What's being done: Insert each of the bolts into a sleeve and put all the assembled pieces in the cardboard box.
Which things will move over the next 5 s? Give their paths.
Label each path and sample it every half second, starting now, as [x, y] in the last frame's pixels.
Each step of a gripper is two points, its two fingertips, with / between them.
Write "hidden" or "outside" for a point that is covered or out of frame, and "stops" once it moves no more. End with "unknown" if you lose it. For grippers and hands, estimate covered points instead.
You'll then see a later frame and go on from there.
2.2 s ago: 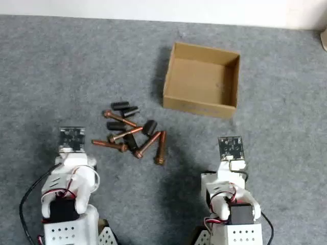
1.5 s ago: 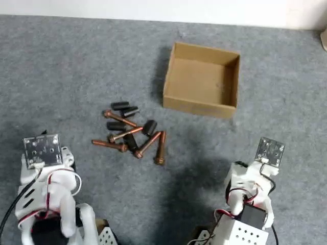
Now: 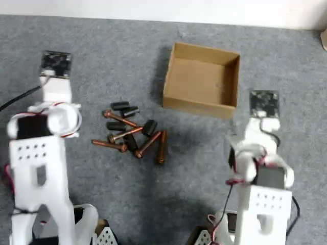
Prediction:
left gripper: [66, 110]/[73, 110] [97, 113]/[110, 116] [128, 120]/[143, 128] [142, 123]/[158, 133] [145, 125]/[161, 134] [146, 126]/[162, 135] [145, 124]/[161, 132] [149, 136]/[164, 145] [143, 135]/[160, 142] [125, 123]/[143, 124] [110, 119]/[125, 110]
right gripper: [251, 138]/[234, 136] [224, 131]/[200, 133] [218, 139]/[194, 140] [219, 139]/[196, 139] stops

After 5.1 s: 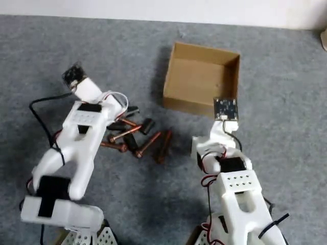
copper bolt: [120, 118] [120, 118] [119, 119] [116, 123] [115, 122] [111, 117] [104, 114] [95, 113] [85, 112] stops
copper bolt: [125, 134] [125, 134] [124, 134] [122, 140] [122, 143] stops
copper bolt: [110, 145] [110, 145] [110, 145] [108, 150] [108, 153] stops
black sleeve: [116, 126] [116, 126] [115, 127] [112, 133] [111, 136] hidden [111, 136] stops
black sleeve: [131, 142] [131, 142] [131, 142] [132, 148] [133, 151] stops
left gripper: [108, 118]/[123, 108] [109, 120]/[122, 109] [110, 120]/[120, 110] [110, 120]/[116, 115] [109, 116]/[115, 113] [105, 111]/[112, 108] [98, 107]/[104, 104] [88, 107]/[95, 103] [78, 106]/[85, 102] [75, 106]/[82, 102] [75, 106]/[82, 102]
right gripper: [220, 141]/[196, 141] [220, 141]/[196, 141] [220, 141]/[196, 141] [220, 141]/[196, 141] [218, 141]/[195, 141] [209, 143]/[186, 145] [183, 145]/[161, 144] [173, 138]/[152, 135] [164, 130]/[144, 124] [160, 129]/[141, 123] [157, 129]/[142, 125]

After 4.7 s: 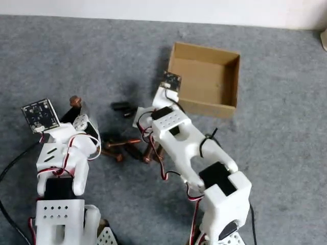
copper bolt: [83, 112] [83, 112] [83, 112] [81, 109] [87, 103] [97, 97] [108, 99] [118, 103] [126, 106] [125, 109] [124, 110]
black sleeve: hidden hidden hidden hidden [146, 118] [137, 129] [136, 132] [138, 133] [139, 133] stops
left gripper: [75, 106]/[82, 102] [75, 106]/[82, 102] [75, 106]/[82, 102] [73, 102]/[81, 98] [81, 97]/[89, 92] [93, 90]/[101, 86] [103, 92]/[112, 88] [114, 96]/[123, 92] [122, 100]/[131, 95] [121, 103]/[130, 99] [120, 103]/[129, 99]
right gripper: [158, 129]/[140, 124] [156, 130]/[144, 126] [156, 127]/[145, 126] [158, 120]/[147, 121] [151, 112]/[141, 117] [140, 121]/[130, 127] [138, 123]/[128, 130] [139, 122]/[130, 130] [140, 122]/[131, 130] [139, 125]/[130, 133] [139, 125]/[130, 133]

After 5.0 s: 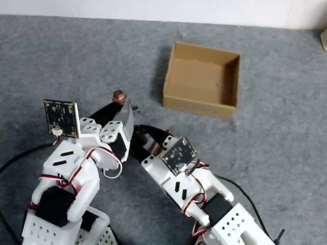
copper bolt: [124, 110] [126, 111] [128, 112] [129, 114] [129, 115] [124, 115] [120, 116] [119, 116] [120, 117] [122, 119] [124, 120]
left gripper: [120, 103]/[129, 99] [121, 104]/[130, 100] [123, 106]/[132, 102] [124, 107]/[133, 104] [124, 109]/[133, 105] [122, 112]/[147, 109] [119, 115]/[157, 112] [115, 113]/[153, 109] [114, 112]/[151, 107] [114, 113]/[152, 110] [115, 114]/[152, 111]

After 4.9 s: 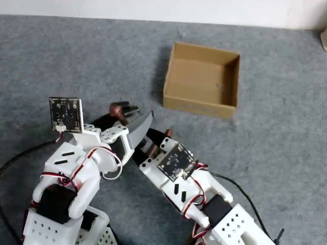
copper bolt: [124, 120] [125, 119] [126, 121] [127, 121] [130, 123] [142, 132] [144, 130] [147, 128] [168, 122] [192, 104] [203, 74]
black sleeve: [138, 138] [138, 138] [138, 138] [139, 138] [138, 136] [142, 131] [145, 130] [148, 129] [169, 123] [192, 104] [202, 72]
left gripper: [114, 114]/[152, 111] [115, 113]/[152, 112] [117, 116]/[153, 118] [118, 115]/[154, 118] [120, 118]/[156, 123] [126, 122]/[159, 129] [122, 119]/[155, 126] [101, 109]/[138, 110] [89, 107]/[122, 105] [90, 107]/[115, 105] [89, 106]/[113, 105]
right gripper: [139, 128]/[130, 137] [139, 128]/[130, 136] [139, 128]/[130, 136] [140, 127]/[131, 136] [140, 125]/[131, 134] [144, 121]/[134, 129] [147, 119]/[136, 127] [150, 118]/[139, 125] [172, 112]/[161, 118] [197, 96]/[185, 100] [207, 66]/[196, 69]

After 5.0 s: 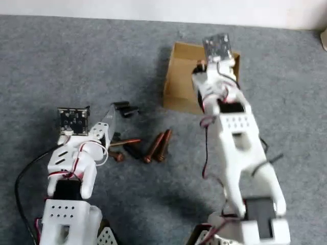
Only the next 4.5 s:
copper bolt: [203, 74] hidden hidden hidden hidden hidden [220, 86] stops
black sleeve: [202, 72] hidden hidden hidden hidden [221, 82] stops
left gripper: [89, 106]/[113, 105] [85, 112]/[107, 112] [84, 114]/[106, 114] [82, 115]/[105, 115] [90, 119]/[111, 121] [109, 127]/[129, 132] [124, 131]/[141, 140] [96, 120]/[116, 122] [74, 116]/[93, 111] [65, 115]/[84, 108]
right gripper: [207, 66]/[196, 69] [221, 74]/[209, 76] [222, 70]/[207, 72] [223, 65]/[205, 68] [219, 71]/[200, 75] [209, 94]/[189, 100] [227, 126]/[206, 129] [201, 141]/[183, 150] [163, 147]/[150, 161] [143, 147]/[132, 162]

